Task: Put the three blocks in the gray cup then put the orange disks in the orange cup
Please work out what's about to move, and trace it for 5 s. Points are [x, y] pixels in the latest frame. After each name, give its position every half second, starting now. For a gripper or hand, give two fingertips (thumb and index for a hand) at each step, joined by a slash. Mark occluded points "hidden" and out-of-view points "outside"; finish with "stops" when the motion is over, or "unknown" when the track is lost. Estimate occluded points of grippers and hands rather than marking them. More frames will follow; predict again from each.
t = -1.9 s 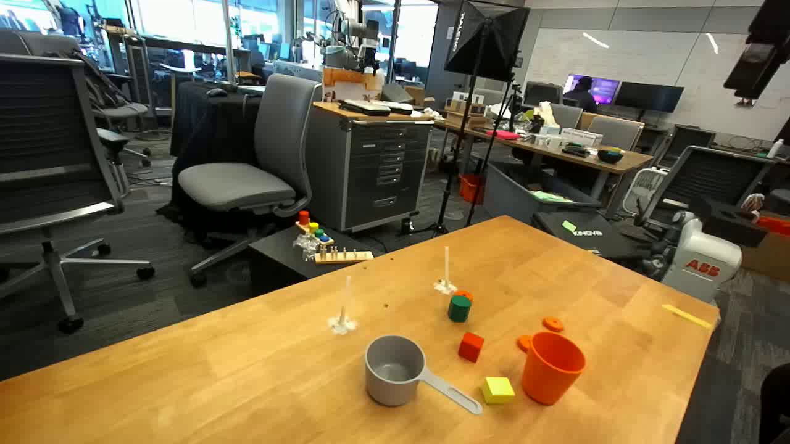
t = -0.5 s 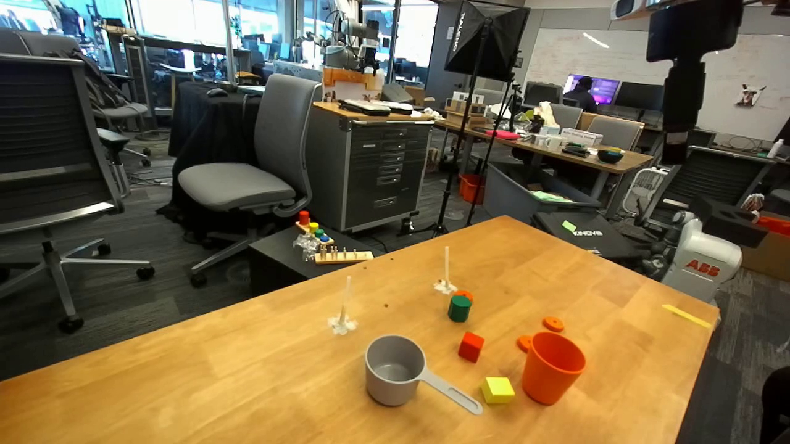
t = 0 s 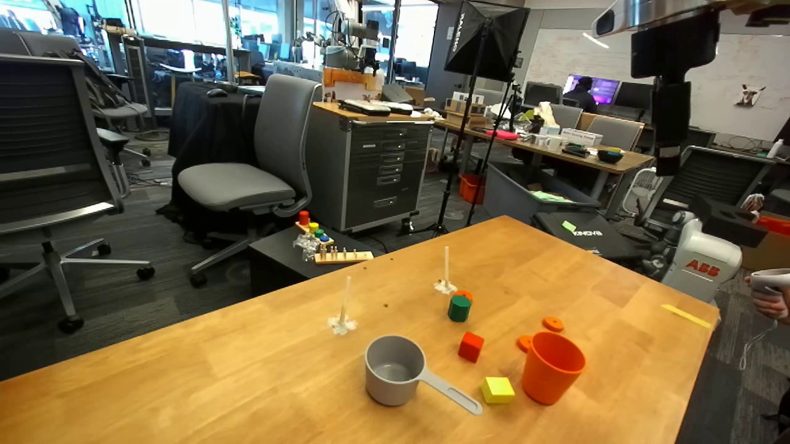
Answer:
human hand: [768, 285]/[752, 295] [755, 302]/[733, 310] [725, 317]/[711, 324] [770, 284]/[757, 292] [776, 282]/[760, 290] [779, 290]/[764, 295] outside outside [783, 312]/[769, 307] [787, 315]/[778, 319] [789, 311]/[783, 314]
gripper: [664, 155]/[668, 173] [600, 182]/[605, 205] [548, 202]/[545, 225] [539, 204]/[533, 225] [528, 234]/[522, 254] [487, 261]/[476, 279] [477, 268]/[465, 286] [483, 272]/[471, 291] [484, 281]/[471, 299] [472, 289]/[457, 307] [466, 303]/[453, 318]

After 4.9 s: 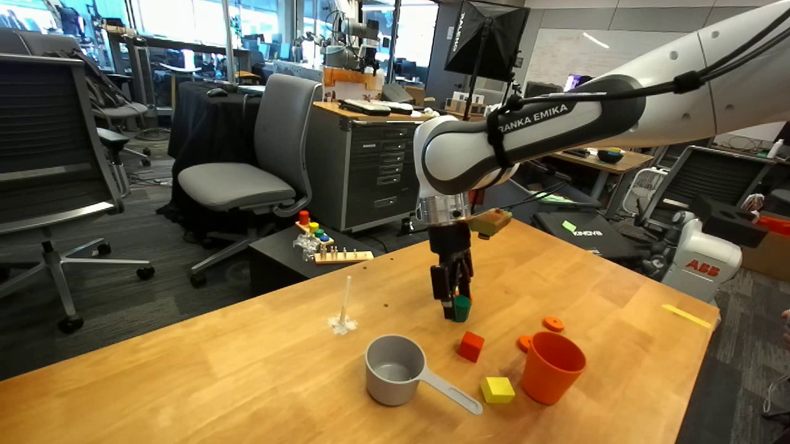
green cylinder block: [459, 308] [455, 311] [436, 300] [431, 287] [437, 303] [434, 315] [420, 329] [392, 362] stops
gripper: [466, 302]/[452, 318] [462, 304]/[455, 312] [444, 296]/[436, 303] [434, 276]/[427, 281] [445, 295]/[440, 302] [439, 305]/[435, 314] [428, 319]/[423, 329] [407, 319]/[399, 335] [422, 292]/[409, 308] [466, 287]/[447, 301] [492, 303]/[469, 321]

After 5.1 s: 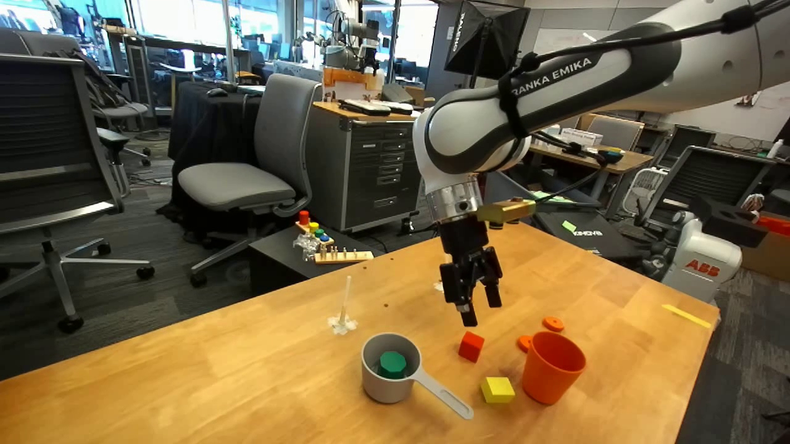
red cube block: [470, 347] [470, 347] [470, 347] [470, 347] [470, 340] [447, 328] [415, 314] [406, 343] [406, 360] stops
gripper: [496, 307]/[473, 326] [501, 314]/[482, 337] [497, 318]/[481, 344] [480, 330]/[467, 353] [474, 335]/[469, 344] [453, 308]/[447, 315] [417, 302]/[411, 309] [409, 326]/[401, 339] [446, 316]/[435, 336] [497, 304]/[491, 330] [510, 325]/[512, 363]

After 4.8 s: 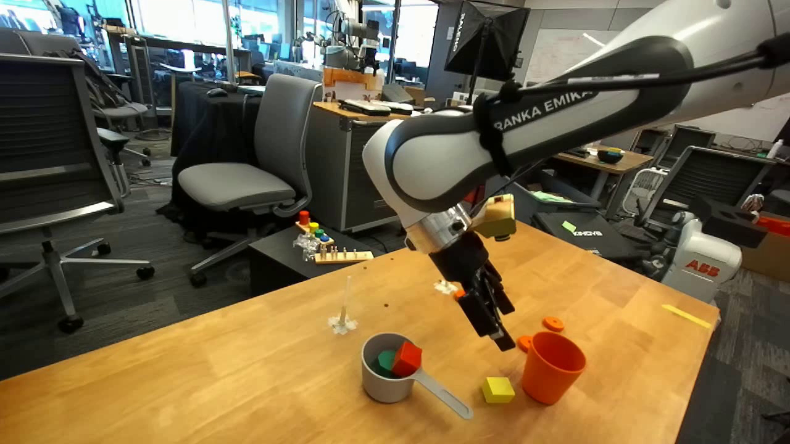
yellow block: [497, 390] [497, 390] [488, 375] [479, 359] [457, 333] [425, 314] [398, 330] [380, 353] stops
gripper: [509, 312]/[509, 346] [505, 350]/[511, 393] [507, 365]/[514, 402] [498, 370]/[501, 386] [465, 326]/[464, 339] [435, 316]/[433, 327] [415, 321]/[411, 331] [406, 321]/[398, 342] [413, 293]/[400, 314] [446, 253]/[430, 266] [485, 239]/[464, 250]

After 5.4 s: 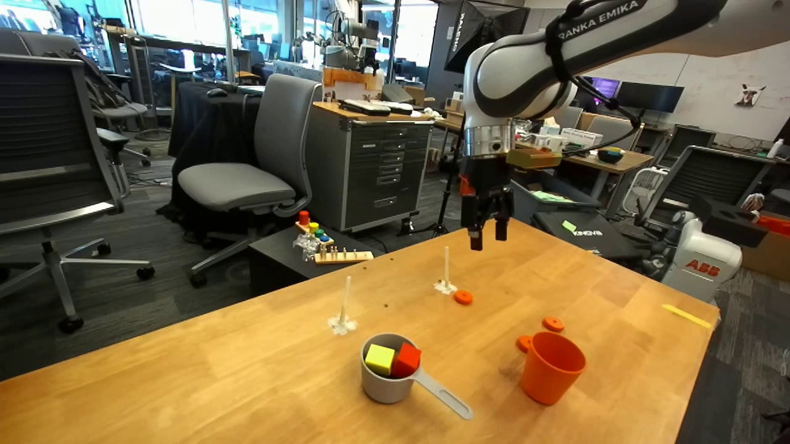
human hand: outside outside [772, 305]/[757, 316] [765, 311]/[751, 316] [771, 317]/[757, 331] [774, 322]/[760, 337] [778, 320]/[767, 337] [779, 316]/[768, 333] [780, 313]/[769, 329] [775, 317]/[761, 326] [769, 322]/[753, 324]
gripper: [501, 241]/[479, 250] [495, 256]/[472, 265] [487, 267]/[464, 276] [477, 272]/[453, 281] [475, 280]/[451, 290] [477, 285]/[453, 294] [477, 293]/[460, 300] [472, 295]/[469, 296] [475, 294]/[465, 297] [482, 289]/[459, 297] [490, 290]/[467, 302]

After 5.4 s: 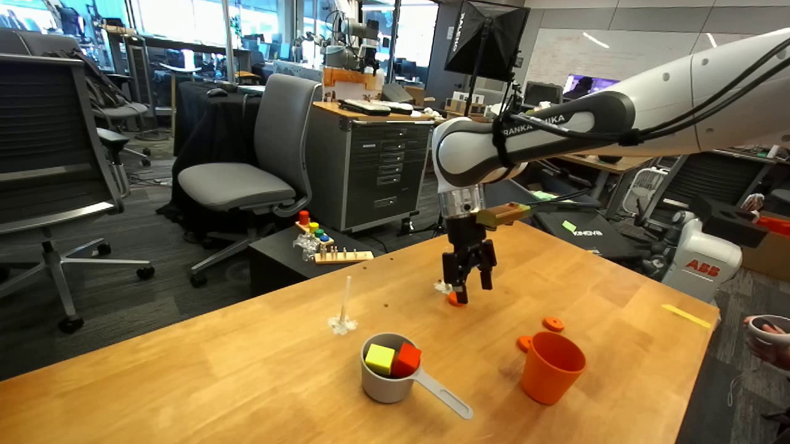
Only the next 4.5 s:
orange disk: [457, 300] [457, 300] [457, 300] [454, 298] [446, 293] [433, 295] [418, 302] [405, 305] [426, 275] [477, 279]
gripper: [488, 290]/[465, 304] [473, 290]/[450, 304] [469, 297]/[449, 310] [463, 296]/[453, 303] [457, 294]/[447, 300] [436, 276]/[426, 281] [414, 281]/[404, 286] [410, 304]/[399, 312] [430, 273]/[420, 279] [480, 277]/[468, 280]

